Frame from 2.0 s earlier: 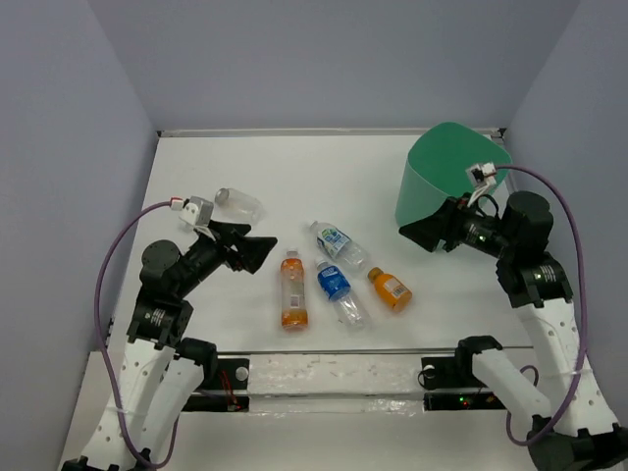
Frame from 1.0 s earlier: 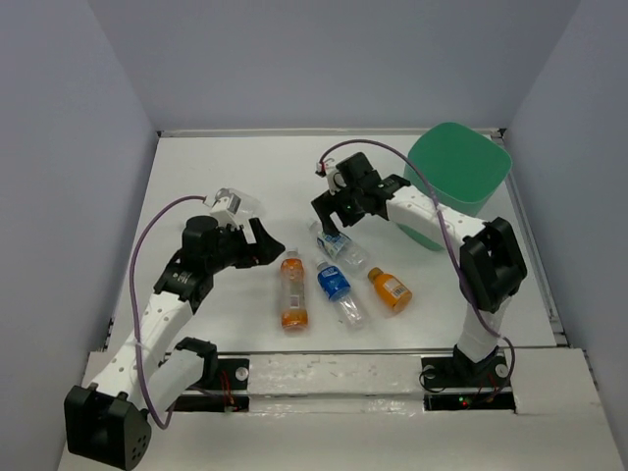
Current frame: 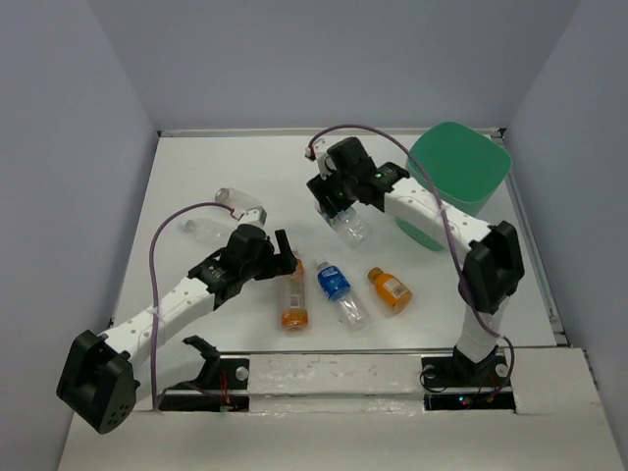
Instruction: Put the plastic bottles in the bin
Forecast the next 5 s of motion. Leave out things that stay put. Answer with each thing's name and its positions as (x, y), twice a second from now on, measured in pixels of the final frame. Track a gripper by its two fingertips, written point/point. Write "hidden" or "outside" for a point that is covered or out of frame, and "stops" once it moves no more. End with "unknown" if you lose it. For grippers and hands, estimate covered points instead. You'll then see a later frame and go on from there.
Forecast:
clear bottle with blue-green label: (342, 218) (493, 93) (464, 149) (441, 180) (435, 204) (435, 204) hidden hidden hidden (435, 204) (435, 204)
tall orange drink bottle: (293, 290) (294, 290) (294, 289) (288, 277) (335, 192) (414, 145) (451, 148) (440, 165) (430, 181) (426, 188) (425, 186)
robot's left gripper: (265, 266)/(295, 261) (272, 270)/(302, 266) (279, 269)/(301, 266) (269, 253)/(292, 249) (315, 152)/(342, 149) (389, 86)/(419, 81) (421, 113)/(460, 113) (376, 93)/(422, 96) (228, 217)/(260, 201) (200, 253)/(222, 228) (192, 259)/(204, 229)
robot's right gripper: (324, 207)/(340, 194) (484, 72)/(517, 77) (462, 129)/(487, 134) (456, 131)/(489, 139) (436, 191)/(441, 191) (421, 245)/(425, 244) (419, 256)/(423, 254) (406, 255)/(422, 251) (337, 271)/(360, 260) (319, 272)/(343, 259) (319, 268)/(330, 263)

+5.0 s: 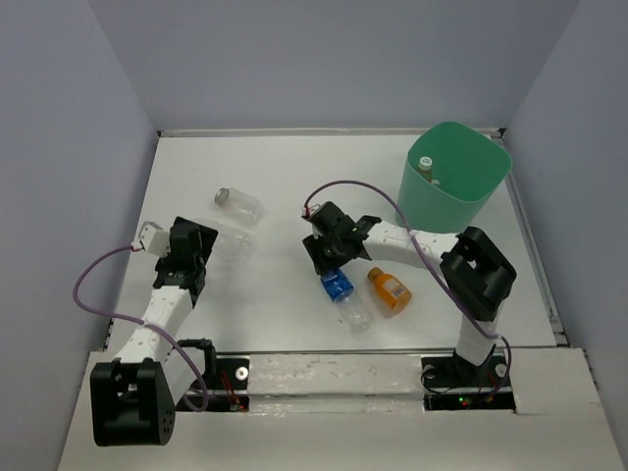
clear bottle with blue label: (344, 296) (344, 235) (449, 140) (474, 161) (446, 186) (441, 187) stops
clear unlabeled bottle with white cap: (218, 235) (218, 235) (218, 235) (218, 235) (219, 238) (217, 247) (217, 217) (337, 155) (418, 128) (447, 140) (455, 168)
robot's left gripper: (192, 258)/(205, 229) (190, 250)/(200, 220) (193, 245)/(203, 216) (197, 245)/(208, 216) (198, 239)/(208, 214) (195, 248)/(203, 226) (193, 211)/(205, 190) (317, 136)/(341, 124) (410, 91)/(439, 84) (426, 116)/(459, 114) (368, 76)/(410, 71)
robot's right gripper: (319, 270)/(331, 263) (323, 196)/(334, 190) (454, 88)/(470, 90) (481, 118)/(504, 125) (384, 129)/(413, 123) (284, 189)/(304, 175) (330, 183)/(333, 182) (491, 187)/(491, 187) (476, 211)/(476, 211) (459, 222)/(461, 221) (392, 236)/(419, 228)

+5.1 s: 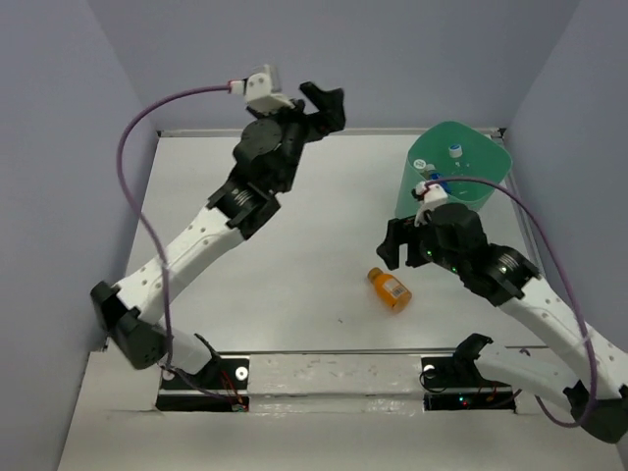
small orange juice bottle: (391, 289) (391, 289) (386, 283) (467, 133) (473, 157) (466, 188) stops
clear jar with silver lid: hidden (238, 204) (238, 204) (238, 204) (241, 202) (244, 201) (281, 181) (395, 137) (453, 136) (448, 174) (445, 179)
robot's left gripper: (307, 103)/(345, 93) (223, 222)/(248, 200) (218, 229)/(238, 203) (217, 213)/(235, 187) (222, 206)/(242, 182) (225, 207)/(241, 189) (254, 184)/(274, 169) (381, 110)/(409, 104) (445, 122)/(475, 123) (444, 124)/(480, 126) (366, 91)/(408, 94)
robot's right gripper: (378, 247)/(407, 238) (368, 281)/(400, 272) (374, 284)/(392, 280) (449, 129)/(474, 134) (459, 140)/(493, 151) (449, 141)/(482, 149) (454, 158)/(481, 158) (509, 190)/(509, 190) (504, 201)/(504, 201) (502, 202)/(502, 202) (518, 202)/(518, 202)

